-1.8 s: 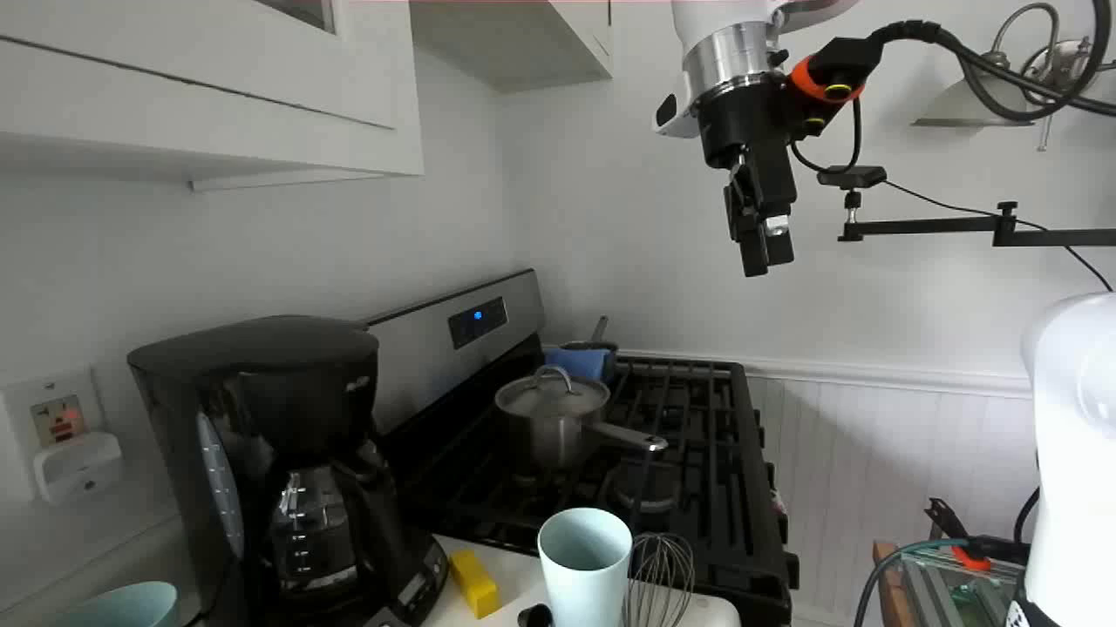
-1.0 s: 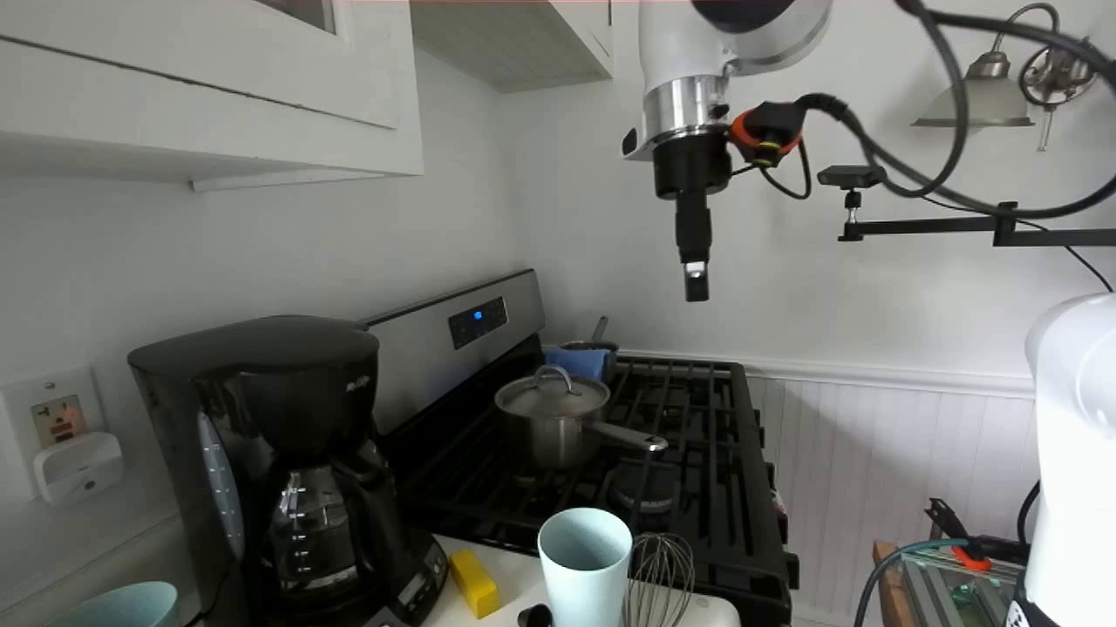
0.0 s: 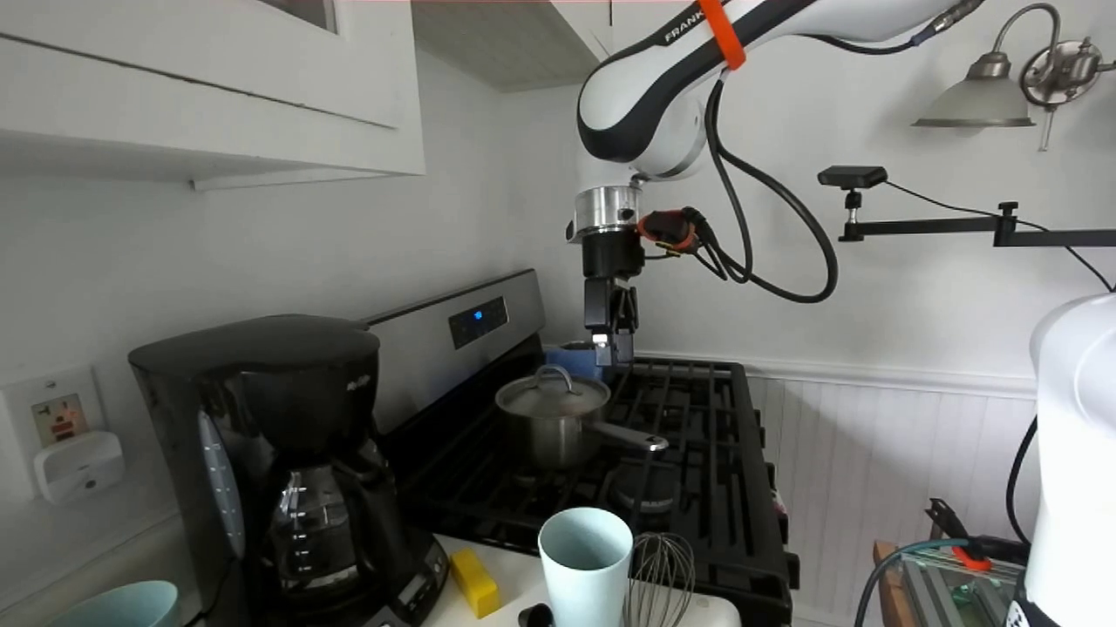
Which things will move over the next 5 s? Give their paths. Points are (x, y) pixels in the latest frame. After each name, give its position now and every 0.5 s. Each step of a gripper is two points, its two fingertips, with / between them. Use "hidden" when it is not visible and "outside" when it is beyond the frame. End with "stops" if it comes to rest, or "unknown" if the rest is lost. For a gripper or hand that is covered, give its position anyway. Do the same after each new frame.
steel pot lid: (551, 392) (551, 392) (551, 392) (551, 392) (551, 392) (551, 392) (551, 391) (551, 385) (554, 368) (560, 355) (567, 354)
gripper: (627, 362)/(607, 367) (610, 366)/(587, 372) (589, 367)/(569, 370) (569, 379)/(549, 373) (559, 385)/(545, 379) (553, 384)/(550, 382) (553, 384)/(550, 382) (552, 375)/(549, 373) (554, 356)/(550, 355) (559, 346)/(555, 344) (560, 348)/(556, 346)

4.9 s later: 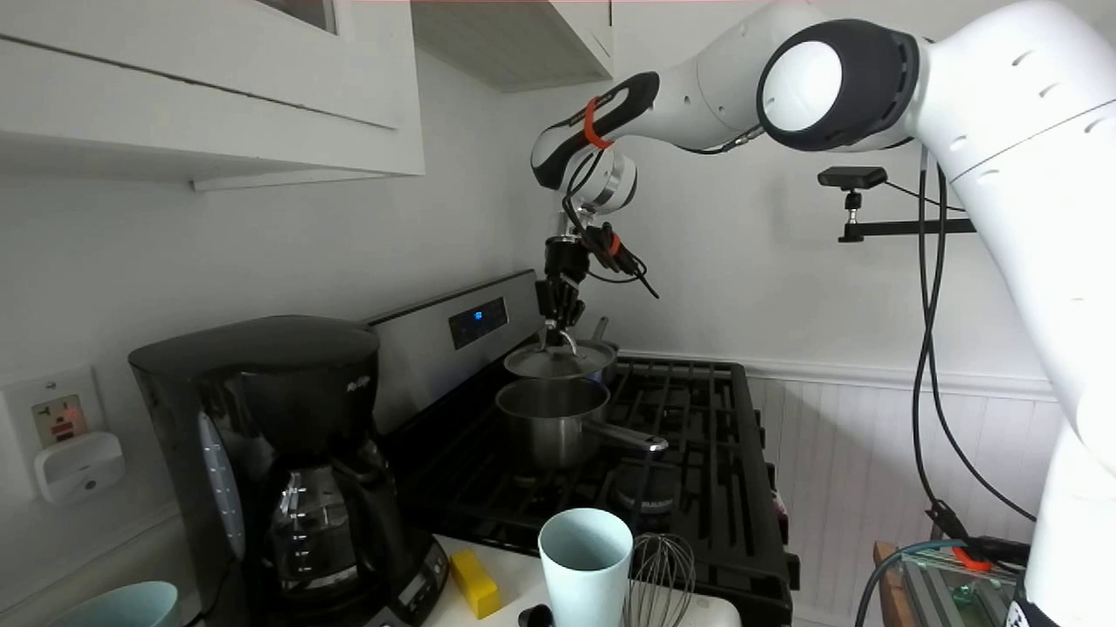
steel pot lid: (560, 357) (587, 346) (615, 340) (641, 349) (648, 366) (650, 377) (655, 385) stops
gripper: (559, 348)/(555, 346) (580, 338)/(576, 336) (616, 330)/(612, 327) (643, 340)/(640, 337) (647, 359)/(643, 357) (651, 374)/(646, 372) (658, 379)/(653, 377) (659, 386)/(652, 383) (669, 381)/(647, 374) (674, 355)/(641, 349) (675, 338)/(641, 330)

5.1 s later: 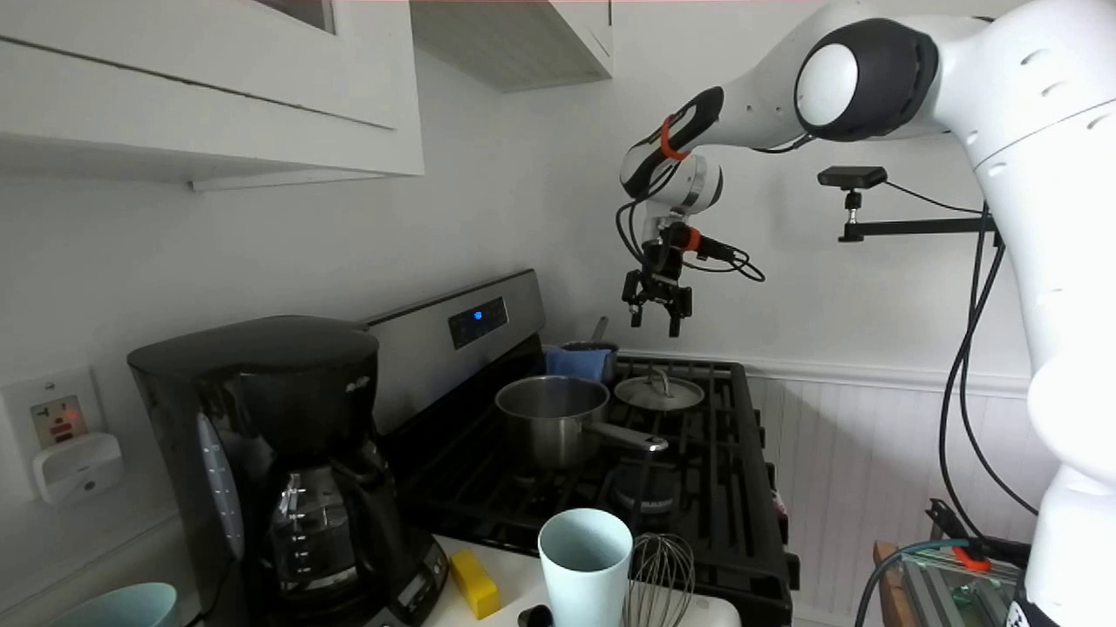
gripper: (675, 338)/(640, 330) (675, 359)/(637, 354) (681, 372)/(645, 369) (678, 373)/(646, 368) (647, 395)/(634, 389) (607, 440)/(617, 446) (598, 468)/(624, 481) (574, 481)/(597, 503) (555, 511)/(574, 535) (560, 534)/(568, 545) (567, 541)/(569, 542)

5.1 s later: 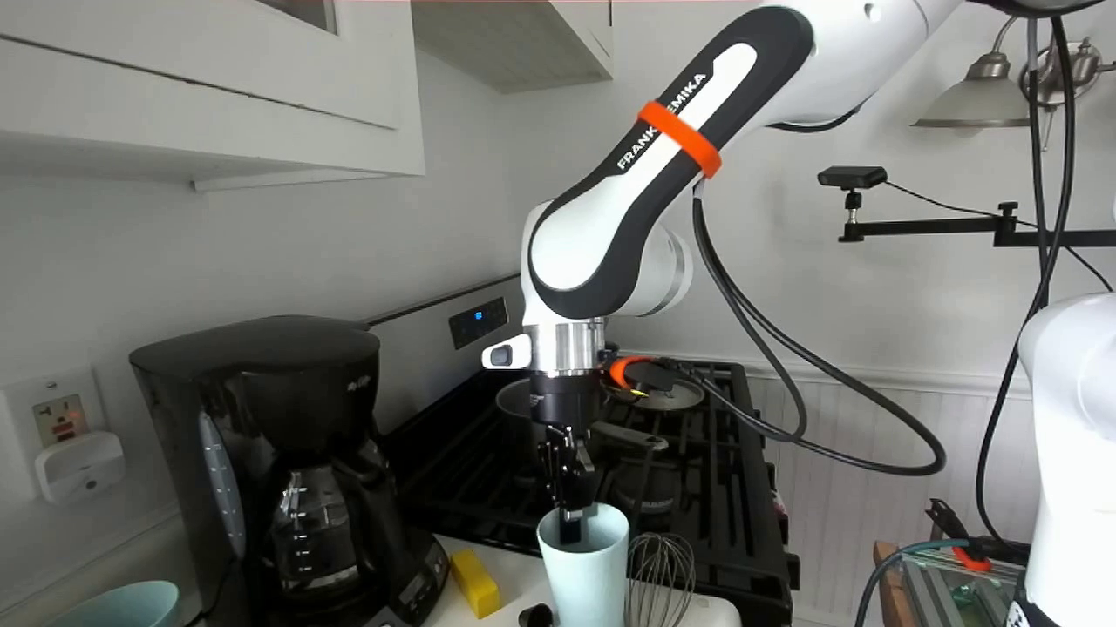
light blue cup: (584, 570) (575, 493) (569, 439) (568, 413) (573, 373) (579, 332) (576, 307) (569, 303) (558, 302) (551, 300) (546, 298)
gripper: (568, 537)/(570, 539) (557, 473)/(558, 474) (562, 397)/(564, 398) (552, 376)/(553, 377) (559, 305)/(560, 306) (580, 292)/(581, 293) (575, 279)/(574, 281) (571, 281)/(571, 283) (557, 280)/(557, 282) (548, 282)/(548, 284) (542, 277)/(542, 280)

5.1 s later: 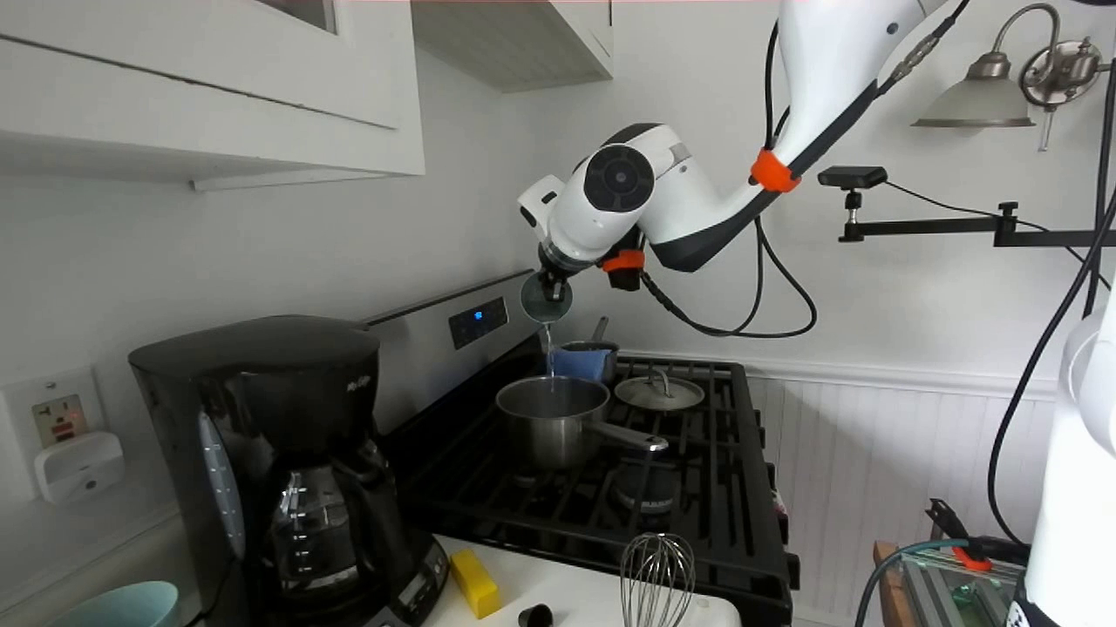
light blue cup: (546, 298) (544, 294) (546, 293) (554, 297) (558, 311) (558, 325) (567, 350) (576, 375) (583, 401) (581, 413) (561, 457)
gripper: (542, 276)/(542, 279) (539, 271)/(539, 273) (541, 269)/(541, 271) (552, 276)/(551, 278) (561, 291)/(560, 293) (560, 297)/(559, 299) (547, 309)/(546, 311) (570, 333)/(570, 334) (573, 372)/(574, 373) (574, 375)/(575, 376) (550, 424)/(552, 425)

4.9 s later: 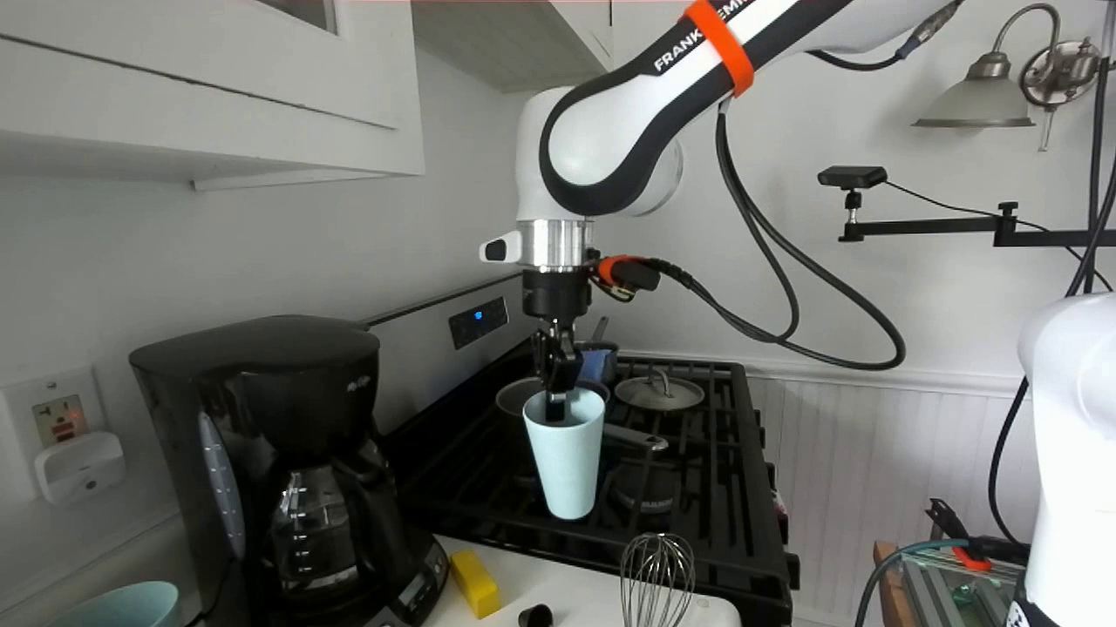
light blue cup: (565, 449) (538, 502) (527, 533) stops
steel saucepan: (558, 423) (558, 423) (558, 423) (558, 423) (558, 423) (558, 423) (558, 423) (558, 423) (566, 425) (582, 428) (598, 432)
gripper: (554, 415)/(555, 417) (527, 467)/(528, 469) (518, 497)/(519, 500) (513, 462)/(520, 483) (542, 378)/(535, 401) (605, 350)/(583, 367) (632, 381)/(595, 394) (629, 406)/(595, 415) (619, 412)/(607, 415) (624, 412)/(621, 412) (639, 415)/(637, 415)

